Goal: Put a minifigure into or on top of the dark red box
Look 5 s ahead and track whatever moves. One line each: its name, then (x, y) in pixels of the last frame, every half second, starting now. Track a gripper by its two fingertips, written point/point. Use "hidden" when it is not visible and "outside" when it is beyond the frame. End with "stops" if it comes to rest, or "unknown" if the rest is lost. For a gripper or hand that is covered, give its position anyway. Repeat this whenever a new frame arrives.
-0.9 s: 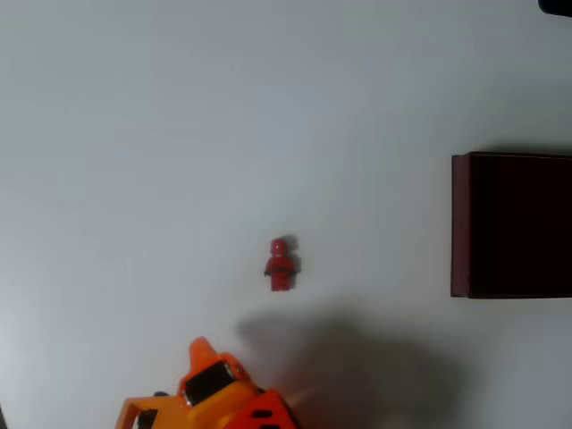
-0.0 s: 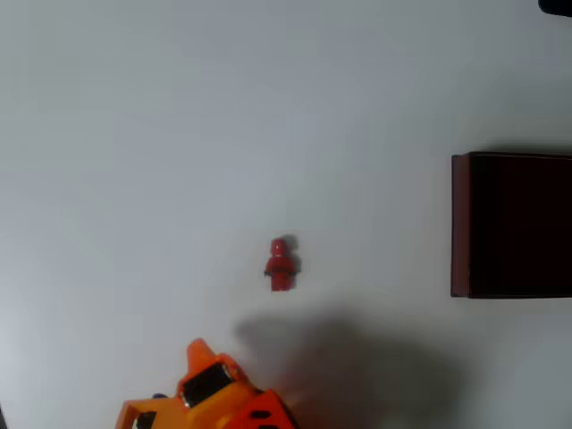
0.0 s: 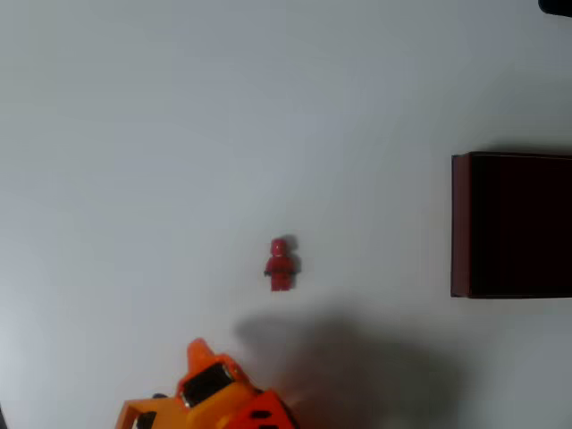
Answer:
gripper: (201, 345)/(201, 345) (175, 337)/(180, 320) (155, 288)/(192, 263) (211, 316)/(254, 308) (254, 327)/(303, 330) (274, 328)/(324, 332) (255, 302)/(303, 305) (257, 287)/(302, 288) (264, 282)/(308, 284) (262, 283)/(304, 284) (262, 281)/(294, 283)

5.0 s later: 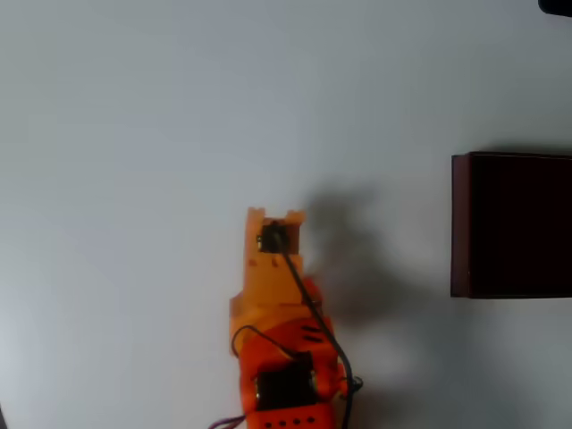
red minifigure: hidden hidden hidden (346, 250) hidden hidden hidden (525, 214) stops
gripper: (262, 281)/(296, 283) (262, 282)/(276, 283) (275, 280)/(287, 280) (343, 275)/(355, 272) (454, 249)/(465, 246) (515, 233)/(524, 231) (512, 241)/(548, 231) (410, 256)/(443, 228) (268, 284)/(277, 267) (243, 311)/(243, 311) (232, 330)/(232, 330)

